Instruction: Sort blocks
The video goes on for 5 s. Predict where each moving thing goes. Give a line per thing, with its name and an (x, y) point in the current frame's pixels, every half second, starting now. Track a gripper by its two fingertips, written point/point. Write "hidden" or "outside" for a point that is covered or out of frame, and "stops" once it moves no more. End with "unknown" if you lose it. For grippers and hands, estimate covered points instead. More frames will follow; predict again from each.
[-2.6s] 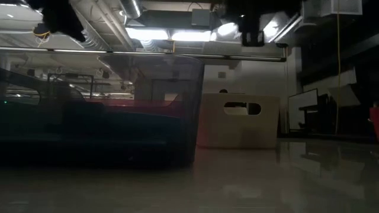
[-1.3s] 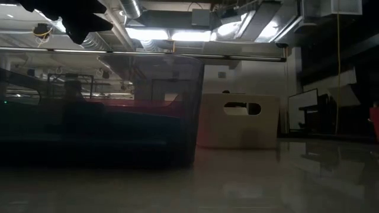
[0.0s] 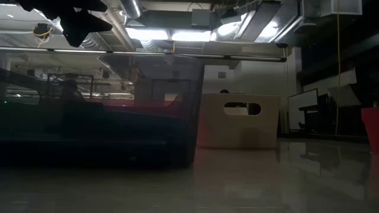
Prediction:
red plastic bin: (372, 130) (368, 130) (362, 129) stops
robot's left gripper: (111, 27)/(106, 11) (111, 27)/(106, 11) (111, 27)/(106, 11) (111, 27)/(106, 11) (111, 27)/(106, 11) (111, 27)/(106, 11) (111, 27)/(106, 11) (111, 27)/(106, 11) (112, 24)/(107, 7) outside (82, 5)/outside
robot's right gripper: outside outside outside outside outside outside outside outside outside outside (210, 34)/(219, 44)

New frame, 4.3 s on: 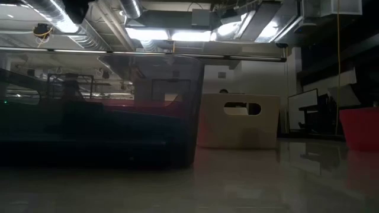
robot's left gripper: outside outside (79, 17)/(70, 2) (75, 27)/(67, 14) (76, 25)/(67, 13) (90, 18)/(80, 4) (101, 36)/(95, 23) (107, 41)/(104, 30) (107, 41)/(104, 32) (107, 48)/(105, 41) (106, 56)/(107, 52)
robot's right gripper: outside (324, 34)/(330, 51) (155, 38)/(162, 44) (156, 64)/(161, 69) (152, 70)/(160, 79) (153, 15)/(154, 29) outside/(203, 7) outside/(273, 8) (288, 3)/(284, 19) (283, 27)/(280, 41) (292, 42)/(292, 55)

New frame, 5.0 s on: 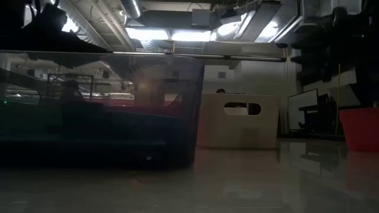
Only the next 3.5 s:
robot's left gripper: (106, 56)/(107, 52) (104, 75)/(104, 74) stops
robot's right gripper: (292, 42)/(292, 55) (296, 71)/(300, 80) (301, 88)/(306, 97) (302, 84)/(305, 94) (310, 78)/(308, 89) (309, 75)/(307, 87) (309, 78)/(305, 86) (310, 80)/(305, 85)

